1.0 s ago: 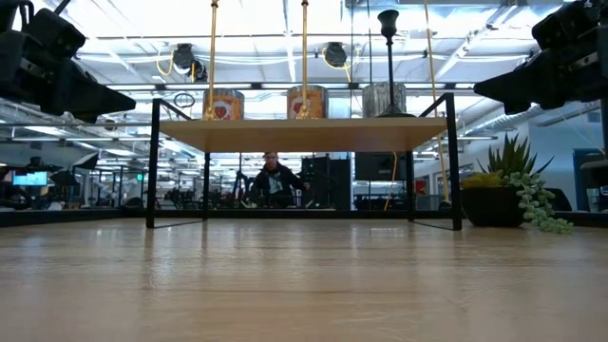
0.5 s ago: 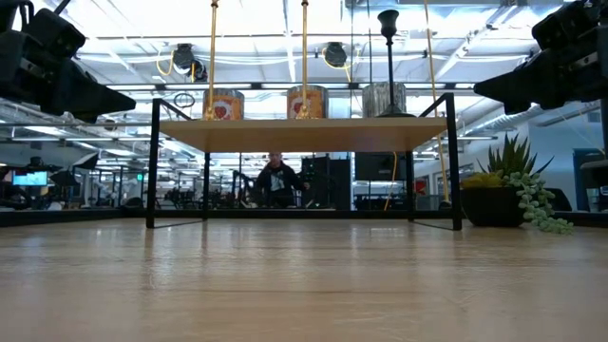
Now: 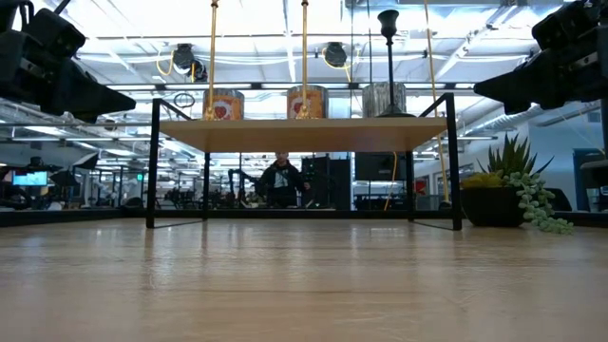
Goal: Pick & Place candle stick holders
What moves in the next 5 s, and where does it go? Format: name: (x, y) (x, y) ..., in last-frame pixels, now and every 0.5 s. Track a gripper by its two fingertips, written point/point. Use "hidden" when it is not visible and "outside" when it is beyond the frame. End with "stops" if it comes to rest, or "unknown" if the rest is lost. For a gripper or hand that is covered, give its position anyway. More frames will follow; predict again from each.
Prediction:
robot's right gripper: (475, 91)/(475, 91) (475, 91)/(475, 91) (475, 91)/(475, 91) (475, 91)/(475, 91) (474, 87)/(474, 87) (473, 75)/(473, 75) (472, 88)/(472, 88) stops

